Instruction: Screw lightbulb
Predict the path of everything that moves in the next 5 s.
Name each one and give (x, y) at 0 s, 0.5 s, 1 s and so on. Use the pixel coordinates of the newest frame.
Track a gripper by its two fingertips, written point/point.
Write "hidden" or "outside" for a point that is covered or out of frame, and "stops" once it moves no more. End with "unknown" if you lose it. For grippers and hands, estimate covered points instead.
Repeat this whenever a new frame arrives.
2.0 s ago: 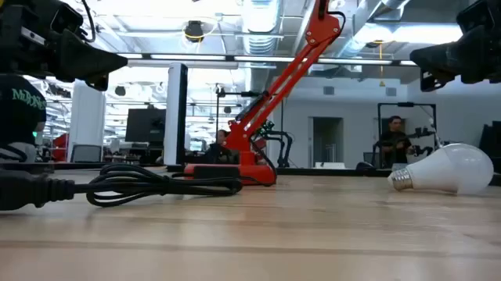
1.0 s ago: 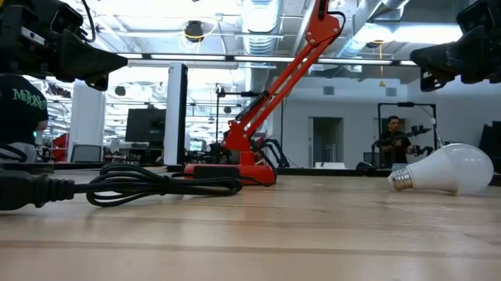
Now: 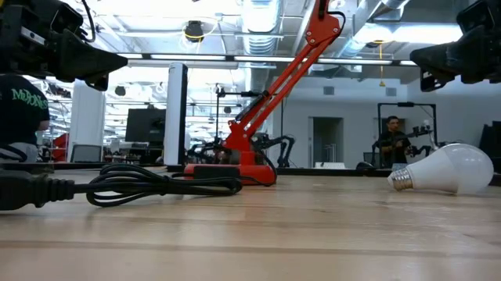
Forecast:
left gripper: (128, 60)/(125, 63) (128, 60)/(125, 63) (128, 47)/(125, 50) (128, 9)/(124, 12) outside outside outside (247, 0)/(235, 2) (263, 22)/(248, 24) (290, 58)/(270, 60) (298, 70)/(281, 74)
right gripper: (409, 55)/(413, 60) (409, 55)/(413, 60) (409, 55)/(413, 60) (409, 55)/(413, 60) (409, 55)/(413, 60) (410, 57)/(412, 61) (411, 64)/(411, 65) (412, 71)/(410, 68) (415, 78)/(412, 74) (420, 86)/(415, 81) (420, 87)/(416, 83)

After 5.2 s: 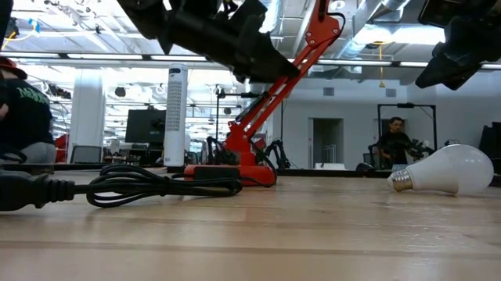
red desk lamp: (270, 105) (271, 103) (273, 101) (270, 102) (266, 103) (259, 104) (247, 105) (231, 105) stops
bundled black power cord: (133, 186) (133, 186) (133, 186) (131, 186) (130, 187) (119, 190) (106, 194) stops
left gripper: (300, 73)/(284, 77) (300, 71)/(290, 75) (301, 73)/(294, 76) (300, 73)/(293, 76) (300, 73)/(293, 76) (297, 74)/(290, 76) (288, 74)/(281, 76) (268, 72)/(262, 75) (267, 72)/(261, 75) (266, 71)/(261, 74) (268, 68)/(257, 75)
right gripper: (420, 87)/(416, 83) (419, 86)/(414, 82) (416, 80)/(411, 76) (409, 78)/(405, 73) (403, 76)/(399, 71) (399, 75)/(395, 71) (386, 67)/(382, 62) (342, 32)/(339, 26) (333, 23)/(330, 17) (324, 13)/(322, 8) (323, 10)/(321, 6)

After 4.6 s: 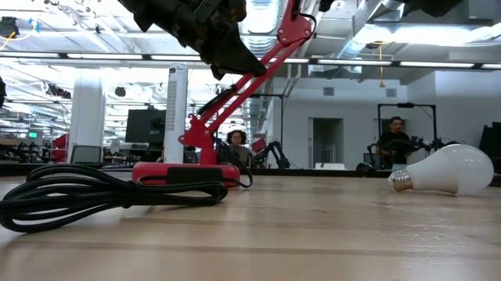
red desk lamp: (228, 105) (227, 105) (226, 105) (226, 105) (226, 105) (217, 105) (199, 105) (192, 103) (188, 100) (184, 98) (192, 111)
bundled black power cord: (103, 195) (103, 196) (103, 196) (103, 196) (102, 196) (99, 197) (95, 199) (93, 200) stops
left gripper: (266, 71)/(261, 74) (268, 67)/(256, 75) (271, 64)/(252, 75) (274, 73)/(253, 79) (274, 87)/(259, 86) (268, 84)/(259, 82) (251, 82)/(243, 81) (240, 90)/(233, 88) (230, 100)/(225, 98) (220, 111)/(216, 108) (210, 143)/(206, 139)
right gripper: (322, 11)/(320, 6) (323, 10)/(321, 5) (325, 9)/(323, 5) (325, 9)/(323, 5) (325, 10)/(323, 6) (330, 16)/(330, 7) (341, 29)/(347, 10) (348, 39)/(352, 22) (354, 48)/(355, 37) (361, 57)/(357, 52) (366, 62)/(362, 58)

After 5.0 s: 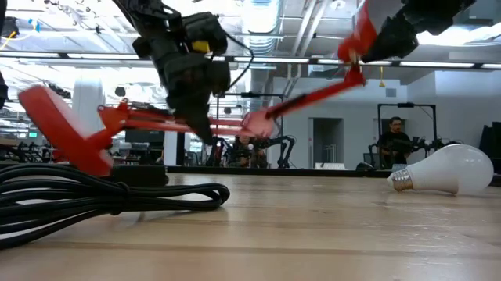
red desk lamp: (192, 111) (202, 116) (200, 122) (203, 129) (207, 133) (207, 133) (214, 134) (222, 145) (225, 150) stops
bundled black power cord: (91, 201) (91, 201) (91, 201) (91, 201) (91, 201) (91, 201) (91, 201) (84, 196) stops
left gripper: (210, 143)/(206, 139) (203, 153)/(201, 149) (199, 160)/(197, 155) (198, 163)/(196, 158) (200, 162)/(196, 157) (200, 162)/(196, 157) (204, 156)/(205, 152) (203, 157)/(208, 155) (214, 154)/(211, 157) (246, 161)/(230, 160) (256, 177)/(242, 171)
right gripper: (366, 62)/(362, 58) (396, 79)/(392, 74) (399, 82)/(394, 77) (398, 82)/(393, 77) (388, 60)/(384, 55) (388, 76)/(384, 73) (390, 77)/(386, 73) (402, 99)/(396, 96) (437, 113)/(421, 113) (454, 116)/(432, 118) (452, 116)/(431, 117)

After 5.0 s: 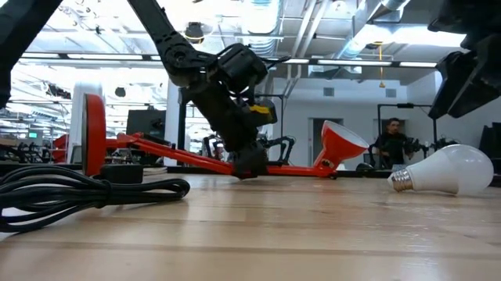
white light bulb: (446, 171) (446, 171) (446, 171) (446, 171) (446, 171) (445, 171) (444, 172) (425, 148) (401, 117) (377, 87) (371, 80)
left gripper: (256, 177)/(242, 171) (254, 176)/(241, 172) (241, 175)/(221, 170) (234, 175)/(210, 167) (235, 166)/(217, 161) (255, 151)/(245, 144) (279, 134)/(278, 125) (289, 126)/(292, 116) (297, 118)/(300, 111) (305, 111)/(308, 105) (316, 97)/(321, 90)
right gripper: (452, 116)/(431, 117) (452, 117)/(431, 117) (447, 118)/(427, 118) (470, 118)/(445, 120) (482, 147)/(458, 137) (479, 169)/(453, 148) (474, 188)/(444, 158) (451, 166)/(425, 136) (423, 135)/(404, 105) (396, 104)/(383, 75) (390, 97)/(378, 68)

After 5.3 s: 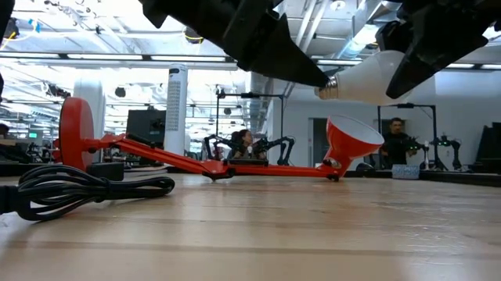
white light bulb: (370, 80) (360, 78) (356, 76) (353, 74) (350, 71) (351, 71) (356, 69) (369, 16) (369, 5) (368, 3) (366, 12)
left gripper: (324, 87)/(329, 80) (325, 85)/(329, 78) (325, 85)/(329, 78) (325, 86)/(328, 78) (325, 87)/(328, 79) (325, 87)/(328, 79) (325, 87)/(329, 79) (350, 36)/(345, 49) (353, 20)/(352, 36) (353, 17)/(354, 34) (349, 29)/(350, 46)
right gripper: (389, 96)/(377, 67) (376, 93)/(369, 66) (371, 90)/(365, 64) (368, 88)/(363, 62) (365, 86)/(361, 60) (366, 84)/(363, 59) (416, 84)/(392, 86) (441, 62)/(411, 57) (424, 14)/(401, 9) (400, 6)/(389, 0) (387, 10)/(382, 0)

